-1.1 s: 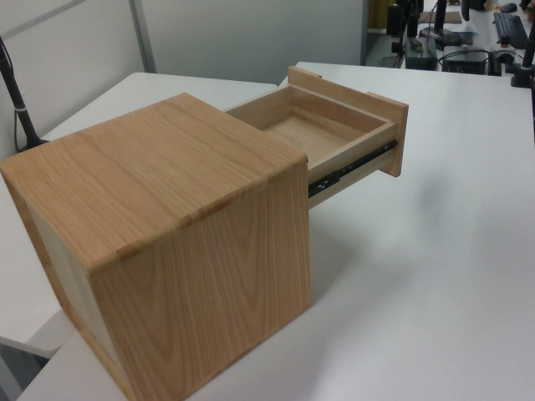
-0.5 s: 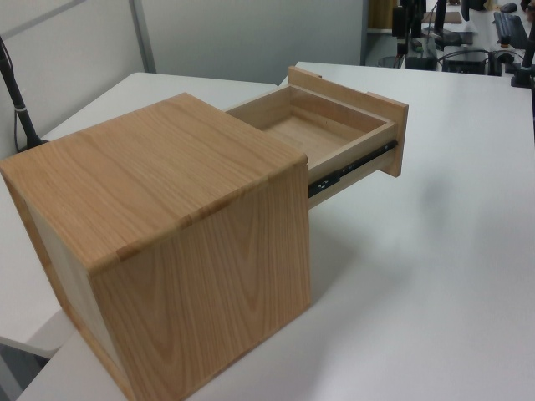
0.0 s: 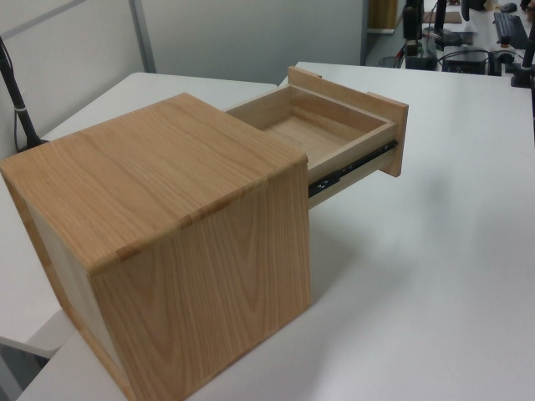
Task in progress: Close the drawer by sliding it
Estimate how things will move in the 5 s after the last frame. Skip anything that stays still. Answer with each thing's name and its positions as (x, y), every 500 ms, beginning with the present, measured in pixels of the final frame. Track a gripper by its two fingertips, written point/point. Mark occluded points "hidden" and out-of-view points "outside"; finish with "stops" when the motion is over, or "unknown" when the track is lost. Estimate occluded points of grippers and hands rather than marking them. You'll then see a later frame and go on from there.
wooden drawer: (313, 137) (313, 137) (313, 137) (307, 140) (288, 148) (256, 163) (222, 180) hidden hidden hidden hidden
gripper: (417, 39)/(411, 55) (412, 44)/(432, 55) (406, 67)/(413, 69) (379, 97)/(382, 98) (347, 124)/(348, 124) (311, 135)/(312, 135) (275, 147)/(276, 147) (260, 169)/(260, 170) (262, 166)/(263, 166) (354, 71)/(359, 77) (414, 39)/(409, 53)

